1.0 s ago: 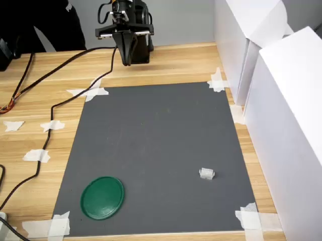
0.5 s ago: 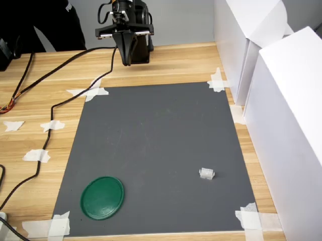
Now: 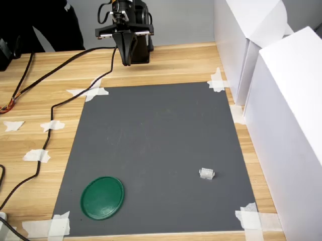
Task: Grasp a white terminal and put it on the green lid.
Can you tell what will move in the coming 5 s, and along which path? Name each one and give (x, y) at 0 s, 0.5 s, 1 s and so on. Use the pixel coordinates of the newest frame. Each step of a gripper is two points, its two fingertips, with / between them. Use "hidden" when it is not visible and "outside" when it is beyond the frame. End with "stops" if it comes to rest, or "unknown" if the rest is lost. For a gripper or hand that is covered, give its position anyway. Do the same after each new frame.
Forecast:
gripper: (128, 65)/(128, 65) (127, 61)/(127, 61) (130, 56)/(130, 56) (135, 57)/(135, 57) (145, 68)/(145, 68) (181, 83)/(170, 101) (202, 108)/(191, 133) (210, 131)/(200, 156) (218, 152)/(209, 180) (213, 155)/(205, 183) (211, 161)/(205, 177)

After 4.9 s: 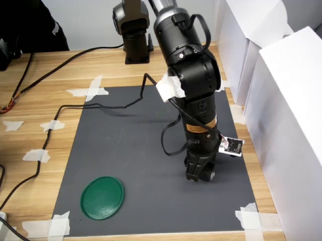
white terminal block: (207, 174) (207, 166) (189, 150) (132, 150) (110, 171) (98, 186) stops
gripper: (211, 159)/(205, 181) (208, 167)/(207, 171) (191, 146)/(189, 150) (126, 147)/(121, 150) (109, 174)/(104, 177) (100, 184)/(95, 186) (105, 183)/(94, 188) (110, 181)/(83, 193) (113, 143)/(108, 145) (166, 71)/(166, 71) (159, 44)/(159, 44)

